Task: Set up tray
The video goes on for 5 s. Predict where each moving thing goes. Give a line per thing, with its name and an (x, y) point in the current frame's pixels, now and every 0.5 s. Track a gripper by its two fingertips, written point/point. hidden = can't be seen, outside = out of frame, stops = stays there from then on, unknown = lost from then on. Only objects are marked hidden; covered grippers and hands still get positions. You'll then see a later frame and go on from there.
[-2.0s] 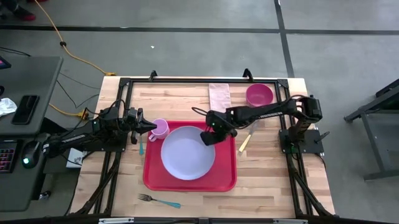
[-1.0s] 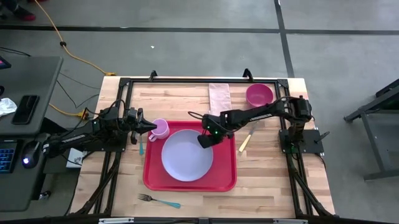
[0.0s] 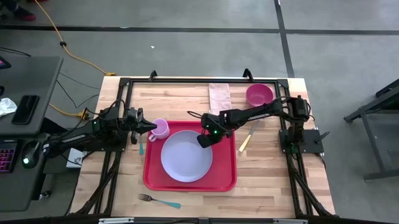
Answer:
robot's right gripper: (206, 146)/(206, 146) (205, 146)/(207, 146) (206, 146)/(207, 146) (208, 140)/(208, 140) (232, 124)/(233, 124) (241, 112)/(241, 112) (249, 104)/(250, 103) stops

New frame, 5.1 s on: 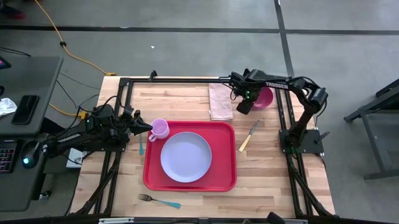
pink bowl: (259, 96) (258, 94) (259, 94) (258, 96) (258, 98) (252, 97) (240, 98) (228, 106) (217, 117) (208, 126) (203, 130)
robot's right gripper: (249, 105)/(251, 101) (249, 104)/(249, 104) (251, 103)/(251, 103) (250, 108)/(250, 108) (252, 110)/(252, 110) (245, 112)/(245, 112) (232, 109)/(232, 109) (225, 121)/(225, 121) (220, 129)/(220, 129) (206, 141)/(206, 141) (200, 143)/(200, 143)

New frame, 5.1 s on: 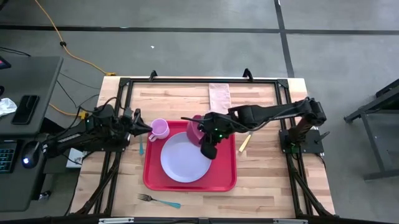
pink bowl: (202, 131) (197, 137) (195, 142) (194, 148) (193, 151) (194, 148) (197, 140) (199, 132) stops
robot's left gripper: (152, 129)/(152, 131) (151, 135)/(150, 136) (148, 141)/(147, 143) (145, 141)/(143, 143) (141, 128)/(139, 129) (144, 122)/(142, 122) (156, 117)/(155, 117) (176, 120)/(176, 119) (180, 123)/(180, 122) (182, 112)/(182, 112) (182, 111)/(182, 111)
robot's right gripper: (199, 144)/(199, 144) (193, 150)/(193, 150) (192, 156)/(192, 156) (192, 162)/(192, 162) (198, 166)/(198, 166) (201, 163)/(201, 163) (202, 155)/(202, 155) (207, 148)/(207, 148) stops

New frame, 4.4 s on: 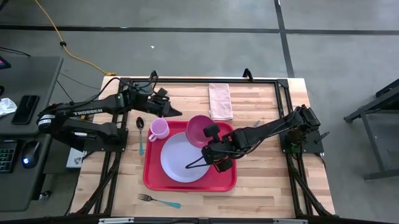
pink bowl: (201, 131) (202, 131) (202, 131) (202, 131) (203, 131) (204, 130) (205, 129) (206, 128) (206, 125) (204, 122) (204, 121)
robot's left gripper: (181, 113)/(182, 113) (182, 111)/(182, 111) (182, 111)/(182, 111) (183, 109)/(184, 109) (183, 107)/(184, 109) (183, 108)/(185, 111) (181, 107)/(189, 111) (183, 106)/(193, 112) (185, 107)/(195, 113) (187, 110)/(198, 116) (188, 111)/(197, 118)
robot's right gripper: (209, 148)/(209, 148) (209, 148)/(209, 148) (209, 148)/(209, 148) (210, 147)/(210, 147) (210, 147)/(210, 147) (211, 147)/(211, 147) (212, 146)/(212, 146) (213, 145)/(213, 145) (212, 141)/(212, 141) (209, 138)/(209, 138) (210, 138)/(210, 138)

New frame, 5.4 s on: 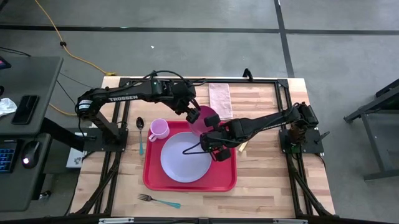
pink bowl: (203, 121) (203, 121) (202, 121) (202, 121) (201, 121) (199, 122) (198, 123) (193, 128) (188, 144) (187, 151) (186, 156)
robot's left gripper: (188, 111)/(197, 118) (189, 110)/(198, 117) (190, 108)/(199, 116) (189, 108)/(195, 112) (190, 110)/(191, 110) (190, 111)/(190, 111) (187, 113)/(188, 113) (184, 116)/(185, 117) (179, 131)/(179, 131) (176, 142)/(176, 143) (177, 141)/(177, 142)
robot's right gripper: (209, 138)/(209, 138) (209, 138)/(209, 138) (209, 138)/(209, 138) (209, 138)/(209, 138) (206, 138)/(206, 138) (206, 138)/(206, 138) (206, 140)/(205, 136) (209, 144)/(207, 138) (220, 145)/(220, 140) (225, 142)/(225, 137) (238, 131)/(238, 127)

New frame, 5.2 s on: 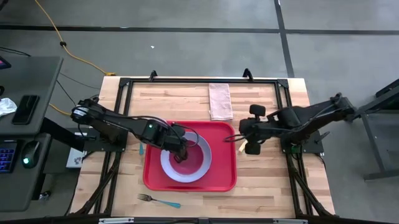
robot's left gripper: (178, 143)/(178, 143) (178, 143)/(179, 143) (176, 144)/(176, 144) (176, 144)/(176, 145) (173, 144)/(175, 146) (172, 142)/(174, 143) (172, 135)/(174, 137) (156, 129)/(158, 131) (144, 122)/(145, 124) (136, 116)/(137, 118) (133, 112)/(134, 113)
robot's right gripper: (241, 133)/(241, 129) (242, 135)/(242, 131) (242, 135)/(242, 132) (241, 135)/(241, 132) (240, 135)/(240, 131) (240, 135)/(240, 131) (236, 133)/(237, 130) (232, 120)/(233, 117) (226, 112)/(227, 109) (223, 101)/(226, 99) (221, 93)/(222, 91)

